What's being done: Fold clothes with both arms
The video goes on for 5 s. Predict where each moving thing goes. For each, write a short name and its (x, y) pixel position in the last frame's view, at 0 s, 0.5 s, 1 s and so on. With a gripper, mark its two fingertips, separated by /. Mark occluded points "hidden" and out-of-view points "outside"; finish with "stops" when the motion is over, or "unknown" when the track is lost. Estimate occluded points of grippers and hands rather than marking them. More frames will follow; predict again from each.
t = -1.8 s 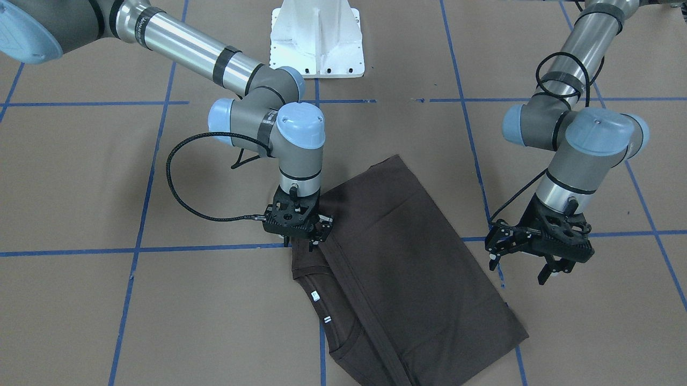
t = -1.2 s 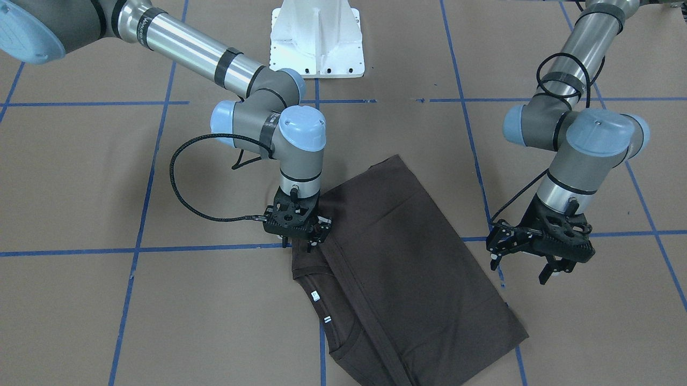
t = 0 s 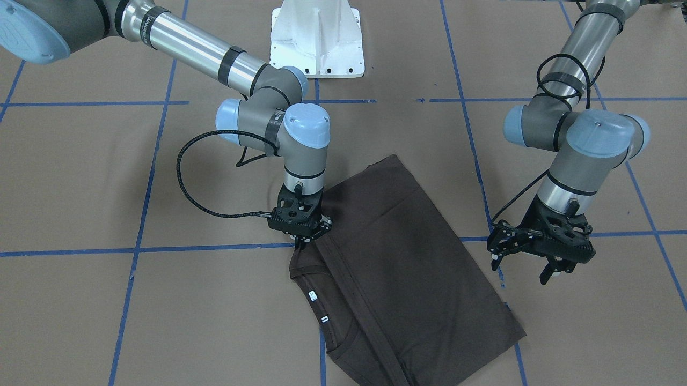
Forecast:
dark brown T-shirt: (403, 278) (376, 267) (348, 254) (305, 213) (298, 207) stops
robot's right gripper: (303, 247)/(297, 246) (300, 244)/(299, 244) (264, 195)/(264, 195) (247, 142)/(247, 142) (241, 137)/(240, 137) (256, 119)/(232, 120) (271, 99)/(236, 102) (270, 107)/(254, 109) (264, 111)/(258, 112) (259, 113)/(259, 113) (251, 113)/(250, 113)

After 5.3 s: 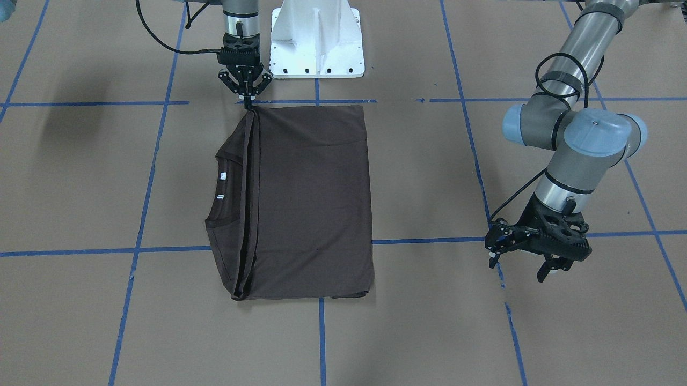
robot's left gripper: (536, 279)/(492, 266) (536, 279)/(491, 266) (535, 279)/(491, 266) (535, 279)/(491, 266) (535, 279)/(491, 266) (535, 279)/(491, 266) (535, 279)/(491, 266) (535, 279)/(491, 266) (530, 276)/(486, 263) (475, 227)/(436, 213) (406, 145)/(375, 134)
robot's right gripper: (249, 109)/(248, 109) (248, 108)/(245, 107) (262, 100)/(233, 101) (265, 108)/(230, 111) (263, 111)/(229, 114) (259, 113)/(225, 115) (248, 119)/(213, 120) (228, 126)/(193, 124) (229, 138)/(190, 137) (243, 136)/(204, 139) (240, 118)/(205, 119)

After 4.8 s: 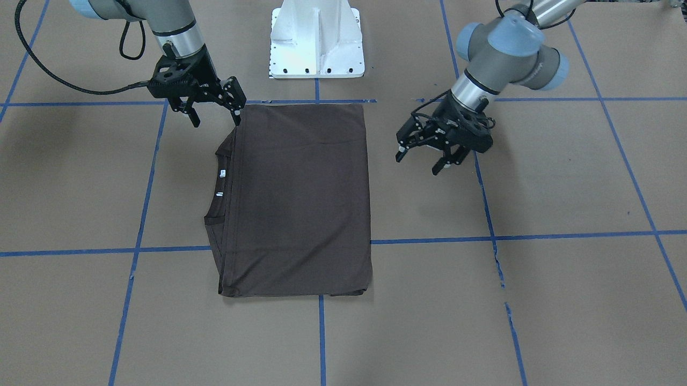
robot's left gripper: (431, 173)/(397, 161) (382, 119)/(355, 112) (365, 108)/(353, 107) (364, 107)/(351, 106) (361, 109)/(348, 108) (358, 110)/(346, 109) (355, 109)/(347, 108) (353, 110)/(352, 110) (352, 109)/(350, 109) stops
robot's right gripper: (238, 124)/(200, 126) (243, 116)/(211, 116) (243, 116)/(211, 116) (243, 116)/(211, 116) (243, 116)/(211, 116) (243, 116)/(211, 116) (244, 115)/(212, 115) (244, 116)/(212, 116) (253, 113)/(226, 107) (263, 108)/(245, 99) (261, 111)/(244, 101)

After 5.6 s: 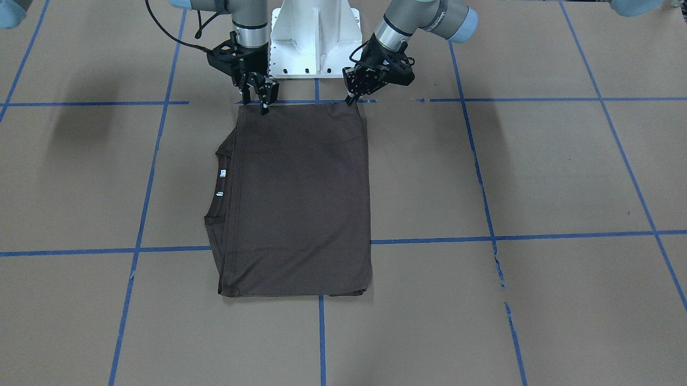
dark brown T-shirt: (295, 202) (295, 202) (295, 202) (295, 201) (295, 200) (296, 198) (303, 167) (310, 137) (313, 137) (313, 151) (312, 157)
robot's left gripper: (350, 104)/(348, 104) (349, 104)/(348, 104) (349, 104)/(348, 104) (349, 103)/(347, 103) (348, 103)/(347, 103) (348, 97)/(346, 97) (356, 42)/(354, 42) (360, 32)/(358, 32) (365, 72)/(363, 71) (369, 112)/(367, 112) (372, 152)/(370, 152)
robot's right gripper: (264, 116)/(247, 107) (262, 119)/(246, 110) (264, 119)/(248, 110) (267, 122)/(251, 113) (264, 121)/(257, 117) (263, 115)/(261, 114) (266, 63)/(264, 62) (263, 49)/(261, 48) (267, 91)/(265, 90) (268, 138)/(266, 137) (275, 167)/(273, 166)

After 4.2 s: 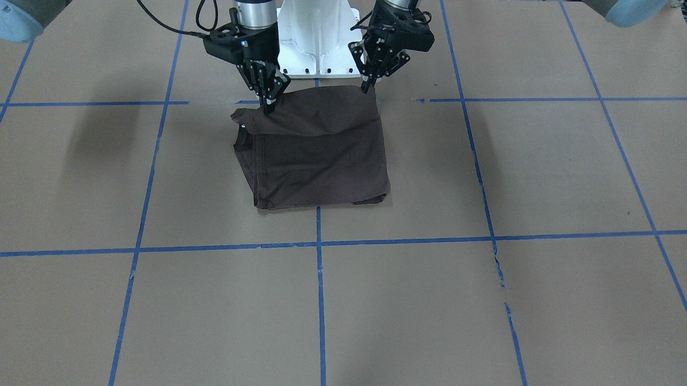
dark brown T-shirt: (313, 148) (313, 154) (312, 160) stops
robot's left gripper: (367, 93)/(365, 93) (372, 135)/(370, 135) (371, 160)/(369, 161) (372, 166)/(370, 166) (372, 166)/(370, 166) (372, 166)/(369, 166) (393, 168)/(363, 165) (401, 169)/(364, 165) stops
robot's right gripper: (269, 115)/(266, 114) (268, 155)/(266, 154) (278, 174)/(276, 173) (277, 178)/(275, 177) (273, 182)/(271, 181) (275, 184)/(269, 181) (300, 169)/(267, 160) (308, 159)/(272, 155) (287, 186)/(250, 181) (241, 217)/(201, 214) (227, 224)/(185, 225)

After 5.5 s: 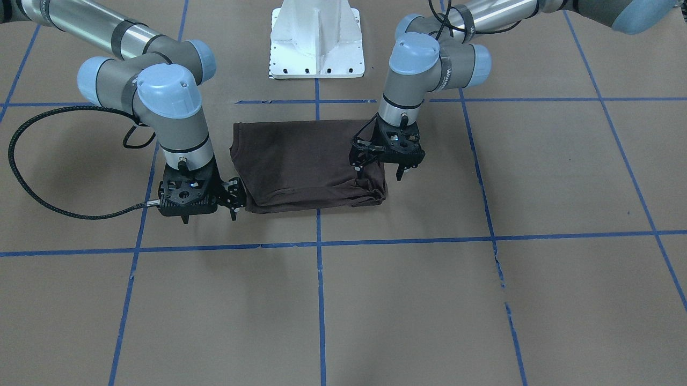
robot's left gripper: (396, 179)/(360, 177) (392, 179)/(357, 177) (388, 175)/(353, 172) (390, 178)/(355, 176) (403, 196)/(367, 196) (416, 213)/(380, 214) (417, 212)/(379, 212) (432, 191)/(393, 184) (523, 167)/(480, 156) (642, 153)/(596, 146) outside/(661, 112)
robot's right gripper: (233, 217)/(189, 221) (233, 217)/(189, 220) (233, 217)/(190, 220) (233, 217)/(189, 220) (232, 218)/(189, 221) (232, 218)/(189, 221) (231, 217)/(187, 221) (188, 214)/(142, 218) (44, 194)/outside outside outside

